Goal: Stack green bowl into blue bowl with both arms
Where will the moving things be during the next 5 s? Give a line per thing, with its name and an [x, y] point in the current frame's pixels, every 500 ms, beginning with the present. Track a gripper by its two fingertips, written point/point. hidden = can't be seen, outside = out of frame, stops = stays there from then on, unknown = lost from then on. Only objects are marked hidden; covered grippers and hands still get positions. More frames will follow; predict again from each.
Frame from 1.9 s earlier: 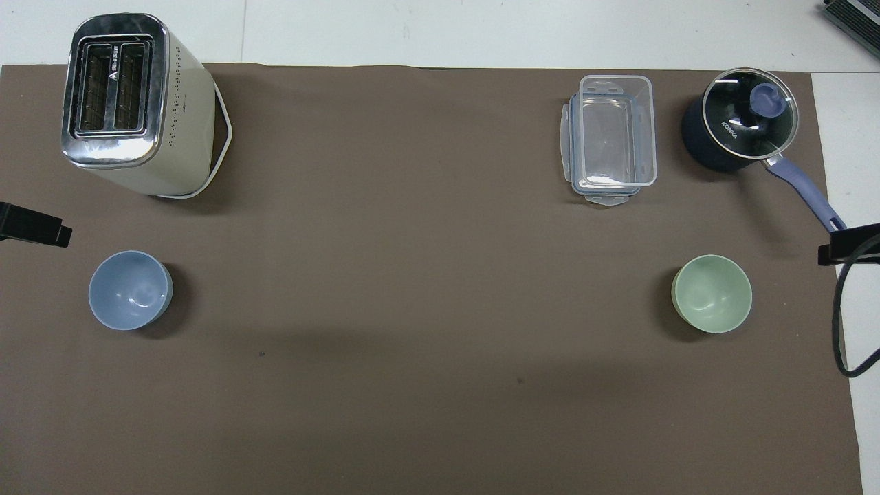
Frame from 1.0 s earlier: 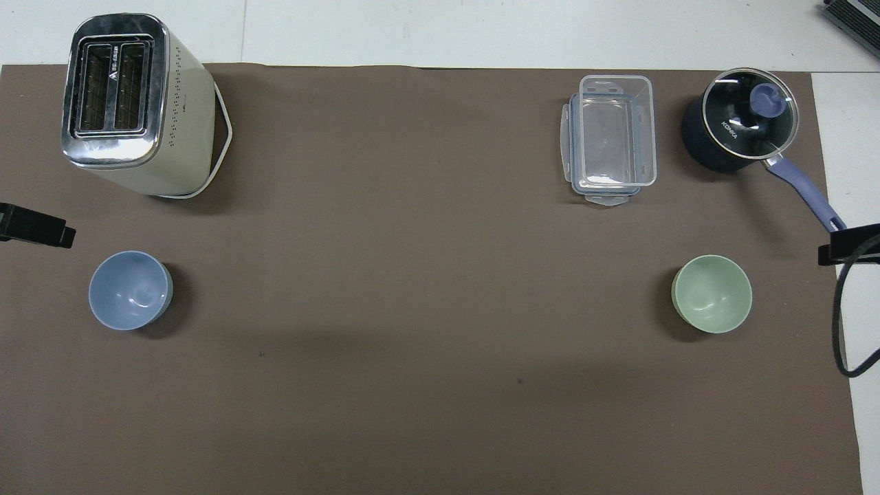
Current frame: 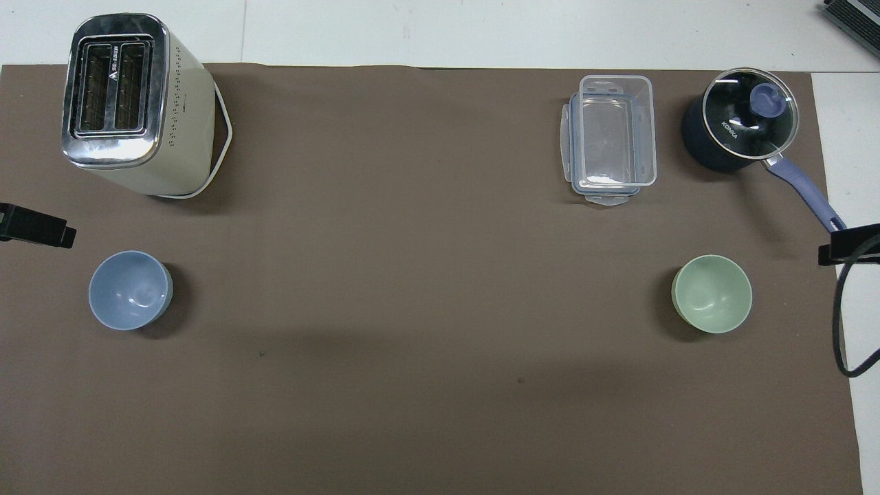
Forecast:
blue bowl: [131, 290] [131, 290] [131, 290] [131, 290] [131, 290] [131, 290] [131, 290] [133, 289] [141, 286] [183, 286] [279, 289]
robot's left gripper: [62, 235]/outside [63, 235]/outside [53, 237]/outside [44, 246]/outside [54, 254]/outside [78, 272]/[34, 259] [107, 280]/[72, 272] [108, 281]/[93, 278] [104, 276]/[102, 275] [141, 279]/[139, 279] [244, 283]/[242, 282]

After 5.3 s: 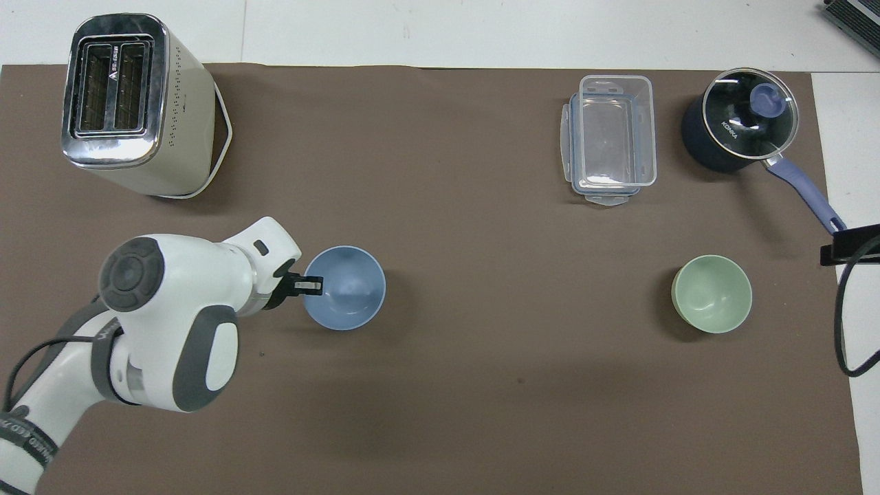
blue bowl: [344, 287] [410, 303] stops
green bowl: [712, 293] [712, 293] [712, 293] [712, 293] [712, 293] [712, 293] [712, 293] [712, 293] [706, 282] [716, 264] [683, 245]
robot's left gripper: [312, 282]/[310, 282] [377, 296]/[375, 296] [387, 298]/[369, 297] [380, 273]/[330, 271] [270, 235]/[215, 227] [155, 215]/[88, 197] [89, 215]/[9, 194] [89, 229]/[10, 208] [90, 232]/[11, 216] stops
robot's right gripper: outside/[828, 255] outside/[834, 256] outside/[830, 259] outside/[821, 257] [827, 257]/[767, 260] [777, 264]/[728, 270] [768, 281]/[721, 284] [748, 285]/[722, 286] [735, 281]/[732, 281] [754, 259]/[752, 259] [732, 232]/[730, 232]

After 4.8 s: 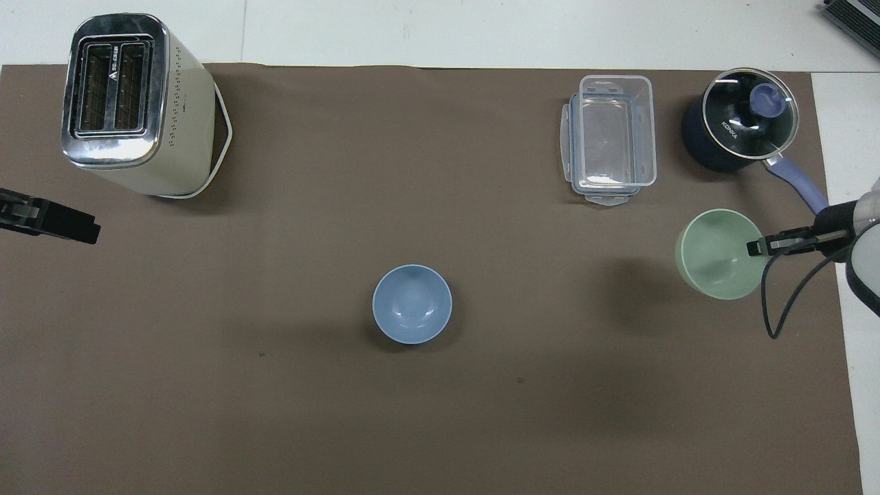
green bowl: [722, 254] [643, 235] [532, 251] [465, 268] [433, 285] [410, 296] [408, 299] stops
robot's right gripper: [752, 248]/[750, 248] [681, 228]/[679, 229] [569, 248]/[566, 248] [509, 263]/[506, 263] [475, 282]/[473, 282] [449, 291]/[447, 292] [443, 295]/[441, 295] [447, 297]/[444, 297] stops

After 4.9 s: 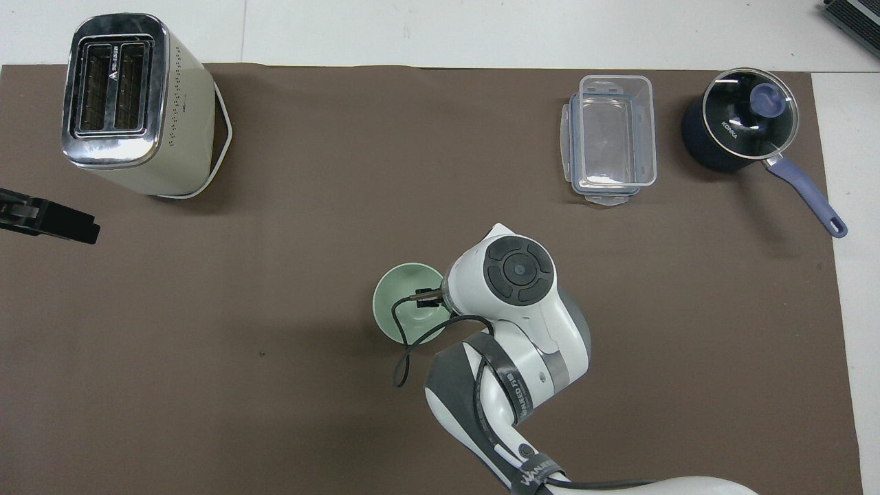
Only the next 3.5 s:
robot's right gripper: [450, 298]/[443, 299] [461, 293]/[436, 296] [563, 244]/[507, 242] [667, 226]/[601, 215] [774, 234]/[702, 212] outside/[816, 242] [869, 254]/[793, 244] outside/[805, 251]

